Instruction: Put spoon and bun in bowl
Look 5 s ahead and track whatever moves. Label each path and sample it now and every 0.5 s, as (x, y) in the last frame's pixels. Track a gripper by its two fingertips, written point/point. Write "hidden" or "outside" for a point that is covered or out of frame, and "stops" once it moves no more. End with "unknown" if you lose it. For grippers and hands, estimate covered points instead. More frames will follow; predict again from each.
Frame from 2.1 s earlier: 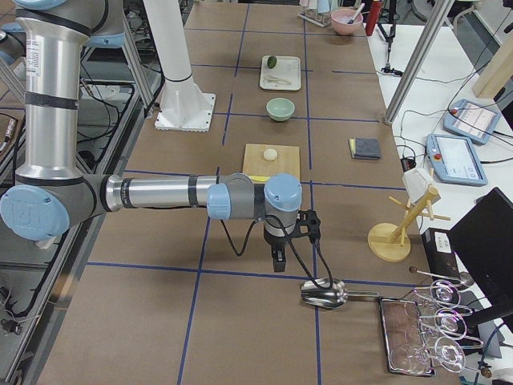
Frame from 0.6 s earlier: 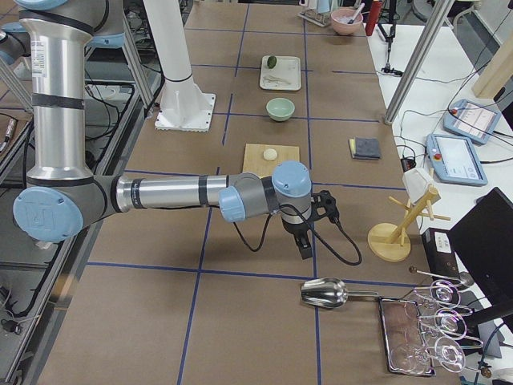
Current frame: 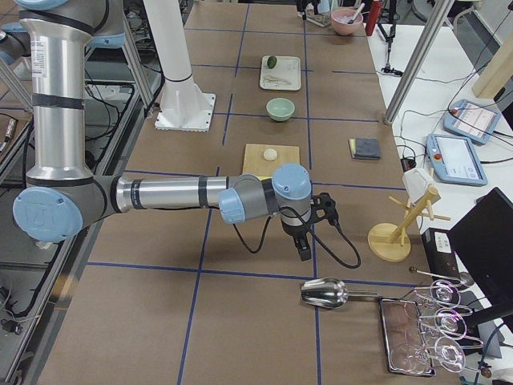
white spoon: (277, 80) (277, 80) (277, 80) (277, 80) (277, 80) (278, 80) (279, 79) (283, 87) (287, 95) (285, 102) (287, 106)
robot's left gripper: (314, 20)/(304, 24) (300, 46)/(291, 51) (289, 66)/(283, 74) (285, 74)/(279, 81) (283, 77)/(279, 83) (282, 81)/(280, 83) (283, 79)/(282, 81) (289, 82)/(290, 83) (292, 93)/(293, 94) (288, 102)/(290, 103) (285, 98)/(289, 103)

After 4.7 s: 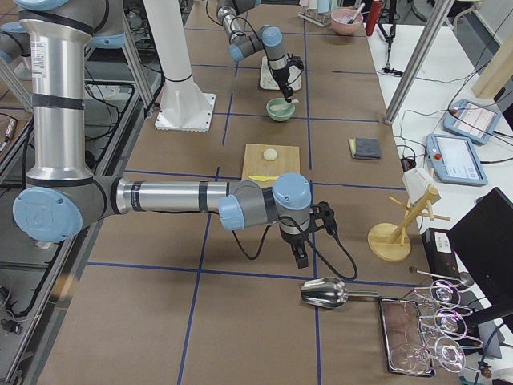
round white bun: (270, 154) (270, 154) (270, 154) (270, 154) (270, 154) (270, 154) (270, 154) (270, 154) (271, 149) (274, 130) (276, 116)
robot's left gripper: (287, 101)/(289, 103) (284, 94)/(287, 101) (290, 69)/(286, 79) (306, 37)/(300, 46) (308, 11)/(303, 19) outside/(289, 3) outside/(283, 4) stops
robot's right gripper: (292, 236)/(300, 263) (292, 234)/(300, 260) (295, 218)/(306, 242) (304, 164)/(311, 185) (299, 127)/(303, 145) (287, 126)/(290, 143) (275, 138)/(277, 153) (269, 144)/(272, 156) (270, 149)/(271, 154) (274, 139)/(274, 140) (277, 108)/(277, 109)

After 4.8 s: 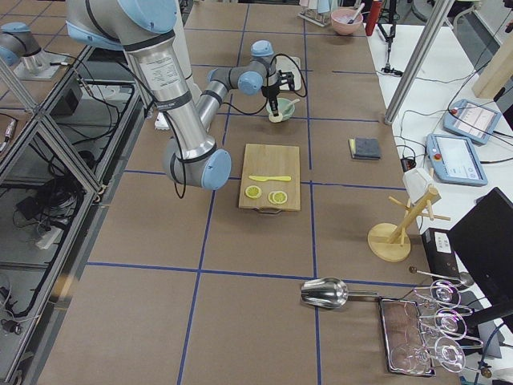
robot's right gripper: (276, 117)/(276, 118) (277, 103)/(277, 103) (276, 107)/(276, 107) (277, 100)/(278, 109) (295, 106)/(300, 118) (313, 146)/(323, 162) (305, 208)/(314, 232) (280, 245)/(284, 272) (276, 248)/(279, 276) stops

